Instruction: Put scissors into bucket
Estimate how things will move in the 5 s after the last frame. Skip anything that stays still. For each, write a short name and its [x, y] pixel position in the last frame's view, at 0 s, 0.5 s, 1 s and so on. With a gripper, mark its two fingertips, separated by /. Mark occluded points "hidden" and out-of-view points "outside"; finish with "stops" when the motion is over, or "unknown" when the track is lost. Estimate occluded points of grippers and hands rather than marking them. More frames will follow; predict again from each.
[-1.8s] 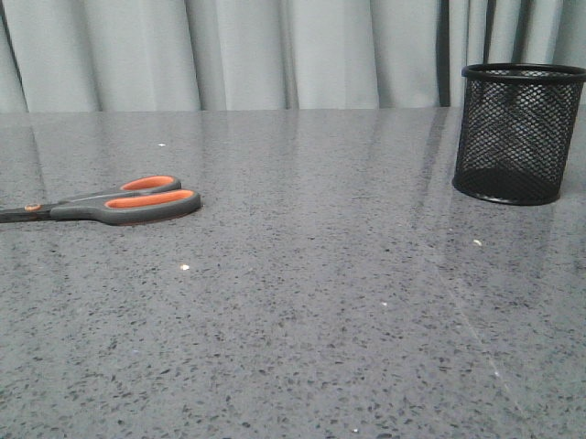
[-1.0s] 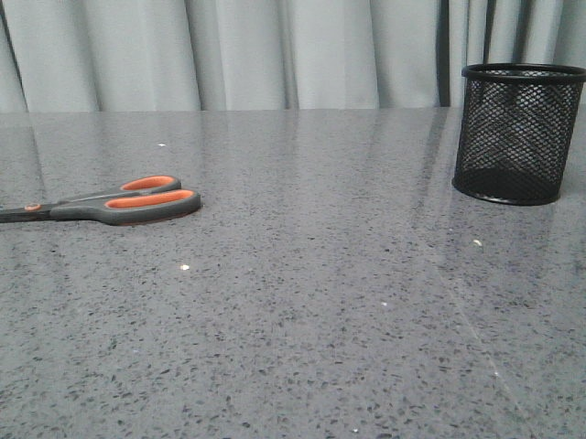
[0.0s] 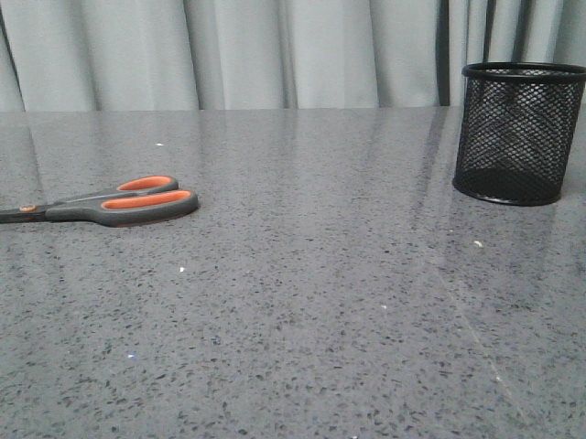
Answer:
grey and orange scissors: [99, 204] [99, 204] [99, 204] [99, 204] [99, 204] [99, 204] [98, 203] [112, 203] [140, 122] hidden hidden
robot's left gripper: outside outside [46, 64]/[36, 94] [84, 117]/[72, 149] [35, 133]/[26, 161] [42, 153]/[22, 177] [75, 191]/[61, 213] [87, 201]/[78, 215] [118, 143]/[115, 151] outside outside

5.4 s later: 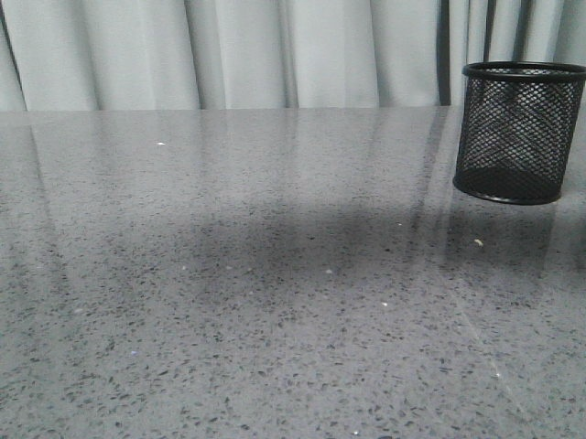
grey and orange scissors: hidden hidden hidden [560, 3] [548, 62] [554, 90] stops

